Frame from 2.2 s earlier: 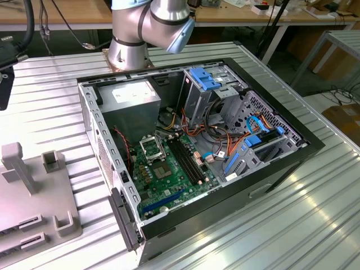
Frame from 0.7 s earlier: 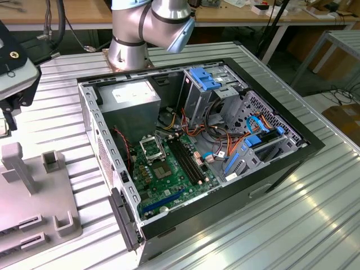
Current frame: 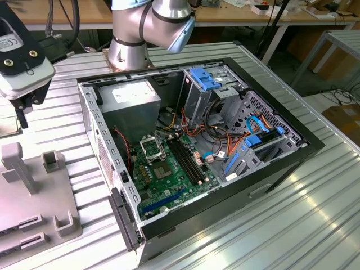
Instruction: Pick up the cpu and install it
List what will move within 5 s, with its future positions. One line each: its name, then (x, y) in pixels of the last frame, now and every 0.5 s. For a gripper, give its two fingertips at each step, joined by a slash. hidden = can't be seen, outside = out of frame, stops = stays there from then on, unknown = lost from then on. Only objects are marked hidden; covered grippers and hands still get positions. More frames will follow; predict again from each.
silver square CPU chip: (6, 127) (15, 125) (22, 124) (29, 123) (36, 121) (44, 120) (51, 119) (58, 118) (65, 117) (72, 116) (79, 115)
gripper: (20, 124)/outside (28, 122)/outside (36, 121)/(6, 126) (43, 120)/(13, 125) (50, 118)/(21, 123) (57, 117)/(29, 122) (64, 116)/(36, 120) (70, 115)/(43, 120) (76, 115)/(50, 119) (83, 114)/(58, 118) (91, 113)/(66, 117)

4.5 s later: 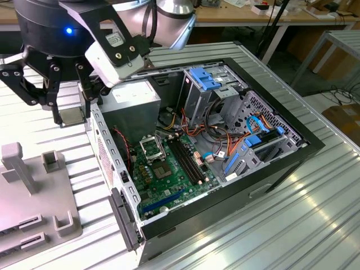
silver square CPU chip: (72, 116) (79, 115) (85, 114) (92, 113) (99, 112) (106, 111) (114, 109) (121, 108) (128, 107) (134, 106) (140, 106)
gripper: (83, 114)/(58, 118) (91, 113)/(66, 117) (97, 112)/(73, 116) (103, 111)/(79, 115) (109, 110)/(86, 114) (116, 109)/(93, 112) (123, 107)/(101, 111) (130, 106)/(108, 110) (137, 105)/(116, 108) (144, 104)/(123, 107) (149, 103)/(130, 106)

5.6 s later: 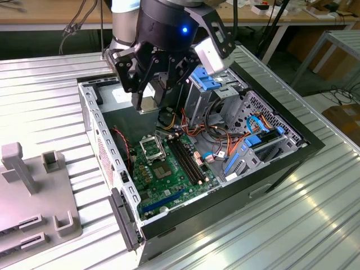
silver square CPU chip: (148, 105) (154, 104) (160, 104) (166, 103) (169, 103) (169, 103) (170, 103) (170, 104) (170, 105) (170, 106) (170, 108)
gripper: (155, 103)/(135, 106) (163, 102)/(145, 105) (169, 102)/(151, 105) (175, 101)/(158, 104) (176, 101)/(159, 104) (176, 101)/(159, 104) (176, 101)/(159, 104) (177, 102)/(160, 105) (177, 103)/(160, 106) stops

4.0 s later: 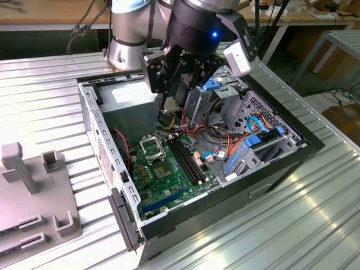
silver square CPU chip: (170, 105) (170, 106) (170, 108) (169, 110) (169, 112) (169, 114) stops
gripper: (177, 103)/(160, 106) (177, 104)/(160, 107) (177, 105)/(160, 109) (176, 108)/(159, 111) (176, 110)/(159, 113) (175, 111)/(159, 115) (175, 113)/(159, 117) stops

